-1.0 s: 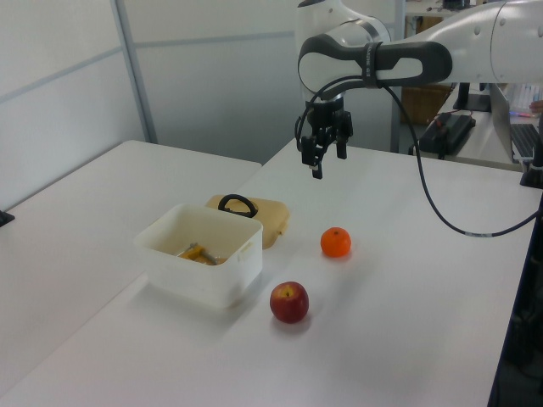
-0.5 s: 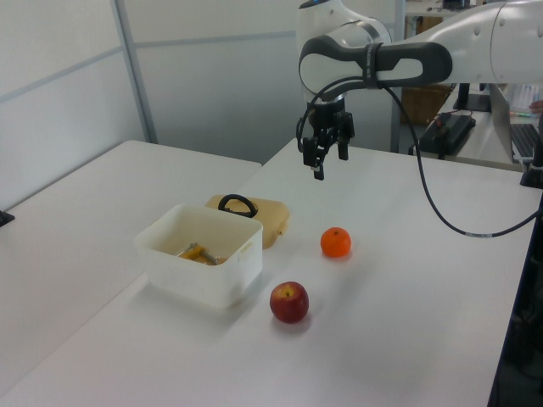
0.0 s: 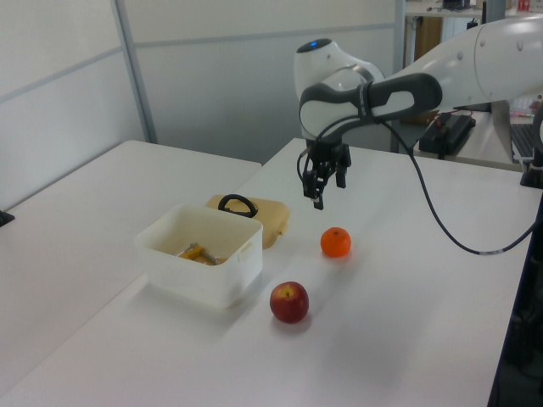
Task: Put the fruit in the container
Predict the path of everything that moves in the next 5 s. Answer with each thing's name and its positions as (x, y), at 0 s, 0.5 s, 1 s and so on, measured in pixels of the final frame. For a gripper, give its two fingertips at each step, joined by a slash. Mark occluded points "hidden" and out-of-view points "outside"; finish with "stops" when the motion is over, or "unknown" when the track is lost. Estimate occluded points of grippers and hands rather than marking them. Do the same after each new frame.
orange: (336, 242) (336, 242) (336, 242) (331, 232) (319, 210) (275, 198) (237, 232) (230, 255) stops
gripper: (341, 189)/(320, 209) (349, 211)/(331, 234) (352, 222)/(336, 246) (351, 231)/(338, 251) (340, 216)/(325, 234) (297, 189)/(277, 200) (246, 221)/(222, 232) (247, 214)/(214, 228) (272, 245)/(243, 267) (299, 276)/(275, 304) (304, 292)/(284, 321)

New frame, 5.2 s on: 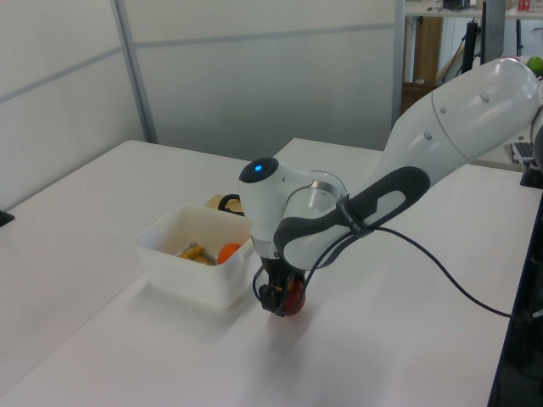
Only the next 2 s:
red apple: (286, 296) (265, 235) (242, 201) (229, 236) hidden
gripper: (301, 288)/(281, 315) (281, 229)/(256, 251) (258, 200)/(229, 213) (250, 223)/(217, 237) (261, 213)/(230, 230)

